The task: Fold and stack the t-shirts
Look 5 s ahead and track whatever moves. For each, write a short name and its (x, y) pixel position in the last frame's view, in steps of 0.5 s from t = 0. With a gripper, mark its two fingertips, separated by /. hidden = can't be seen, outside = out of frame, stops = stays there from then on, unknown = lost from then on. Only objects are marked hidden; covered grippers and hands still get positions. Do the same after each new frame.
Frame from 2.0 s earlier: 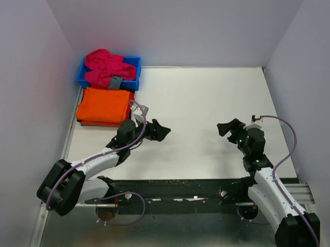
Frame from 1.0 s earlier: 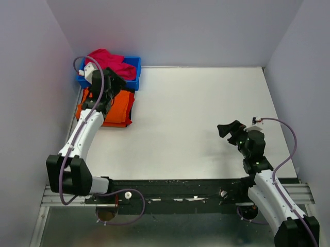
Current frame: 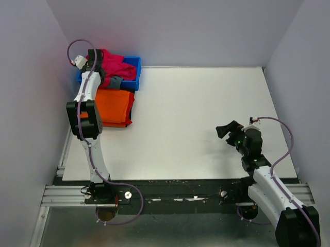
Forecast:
crimson t-shirt: (108, 68) (108, 65) (129, 58) (155, 75) (176, 109) (183, 125) (181, 125) (181, 126) (181, 126) (181, 125) (178, 124)
grey t-shirt: (111, 77) (109, 77) (106, 73) (106, 70) stops
robot's left gripper: (99, 81)/(99, 81) (91, 68)/(91, 68) (132, 34)/(132, 34) (168, 12)/(168, 12) (163, 55)/(163, 55) (138, 100)/(144, 96) (165, 116)/(177, 116) (189, 139)/(199, 143) (198, 143)/(198, 143) (170, 113)/(170, 113) (156, 105)/(156, 105)
robot's right gripper: (218, 127)/(229, 133) (218, 127)/(229, 133) (218, 127)/(229, 133) (218, 127)/(229, 132) (220, 124)/(231, 129) (216, 128)/(227, 132) (219, 126)/(230, 131) (221, 126)/(232, 130) (221, 126)/(231, 131) (211, 131)/(221, 134) (206, 133)/(214, 135)

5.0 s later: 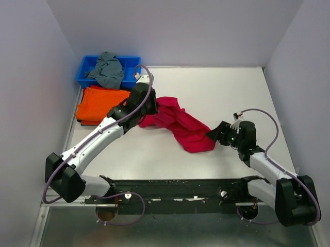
crimson t-shirt: (177, 123) (174, 115) (172, 112) (176, 84) (188, 76) (197, 64) (206, 50) (202, 84) (200, 101) (201, 111) (202, 112)
robot's left gripper: (156, 105)/(156, 105) (154, 81)/(154, 81) (156, 78)/(156, 78) (144, 38)/(144, 38) (103, 38)/(103, 38) (127, 22)/(127, 22) (134, 5)/(134, 5) (143, 76)/(143, 76) (144, 119)/(144, 119) (149, 114)/(149, 114) (147, 105)/(147, 105)
robot's right gripper: (206, 134)/(213, 136) (204, 136)/(210, 137) (204, 136)/(204, 136) (224, 80)/(224, 80) (284, 72)/(284, 72) (248, 65)/(248, 65) (269, 24)/(269, 24) (241, 97)/(241, 97) (228, 136)/(228, 136) (228, 139)/(228, 139) (221, 139)/(227, 143)

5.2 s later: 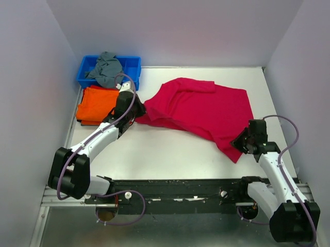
crimson t-shirt: (203, 112) (203, 113) (201, 116) (198, 120) (196, 121) (195, 122) (195, 122) (195, 122) (192, 122) (190, 121) (189, 121)
robot's left gripper: (145, 107)/(145, 107) (149, 111)/(149, 111) (151, 133)/(151, 133) (144, 155)/(144, 155) (133, 132)/(149, 129) (152, 101)/(160, 100) (156, 85)/(162, 84) (158, 90)/(164, 89) (152, 88)/(152, 88) (140, 92)/(140, 92) (147, 93)/(156, 89)
robot's right gripper: (231, 143)/(231, 144) (233, 158)/(233, 158) (243, 161)/(243, 161) (244, 139)/(244, 139) (236, 130)/(236, 130) (235, 125)/(235, 125) (233, 125)/(233, 125) (231, 127)/(231, 127) (231, 128)/(231, 128) (235, 130)/(235, 130) (237, 130)/(237, 130)

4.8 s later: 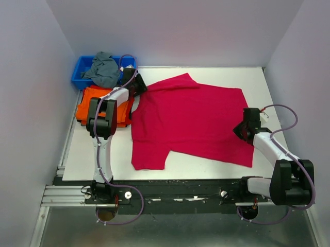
crimson t-shirt: (189, 121) (189, 121) (189, 121) (189, 121) (189, 121) (189, 121) (190, 119) (192, 118) (193, 117) (194, 115) (194, 112)
robot's left gripper: (140, 93)/(147, 89) (147, 96)/(161, 92) (128, 129)/(142, 124) (126, 154)/(136, 148) (127, 167)/(134, 162) (138, 162)/(138, 162) (144, 138)/(144, 138) (147, 126)/(147, 126) (148, 120)/(148, 120) (149, 115)/(149, 115) (150, 105)/(150, 105)
robot's right gripper: (236, 131)/(236, 131) (238, 132)/(241, 136) (241, 148)/(243, 153) (240, 148)/(242, 152) (240, 145)/(242, 149) (239, 145)/(241, 149) (240, 152)/(243, 156) (240, 157)/(243, 163) (240, 165)/(240, 165) (242, 158)/(242, 158) (244, 145)/(244, 145)

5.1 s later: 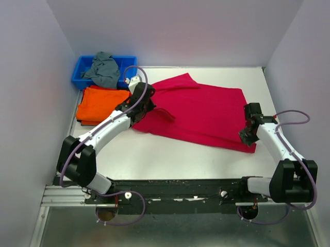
robot's left gripper: (151, 103)/(151, 103) (156, 93)/(156, 93) (155, 90)/(155, 90) (158, 86)/(158, 86) (157, 83)/(157, 83) (157, 83)/(157, 83) (151, 83)/(159, 79) (141, 98)/(149, 94) (140, 103)/(148, 99) (139, 103)/(147, 98) (137, 113)/(143, 108)
robot's right gripper: (244, 142)/(244, 142) (244, 135)/(244, 135) (245, 130)/(245, 130) (245, 128)/(245, 128) (245, 127)/(245, 127) (244, 125)/(244, 125) (245, 118)/(250, 126) (245, 143)/(247, 148) (246, 143)/(247, 148) (248, 143)/(248, 143) (262, 143)/(262, 143)

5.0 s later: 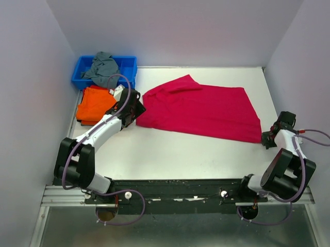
crimson t-shirt: (199, 110) (199, 110) (199, 110) (197, 110) (193, 111) (193, 111) (193, 111) (193, 111) (196, 107) (197, 102) (192, 94)
robot's left gripper: (137, 114)/(143, 108) (136, 123)/(142, 117) (139, 125)/(140, 124) (136, 121)/(136, 121) (131, 119)/(131, 119) (132, 120)/(132, 120) (132, 120)/(132, 120) (132, 119)/(132, 119) (133, 109)/(133, 109) (126, 75)/(126, 75) (111, 41)/(111, 41)
robot's right gripper: (262, 143)/(262, 143) (260, 140)/(260, 140) (258, 138)/(258, 138) (254, 138)/(255, 141) (251, 139)/(252, 143) (250, 142)/(252, 148) (250, 144)/(252, 149) (252, 144)/(252, 144) (263, 124)/(263, 124) (284, 99)/(284, 99) (289, 73)/(289, 73)

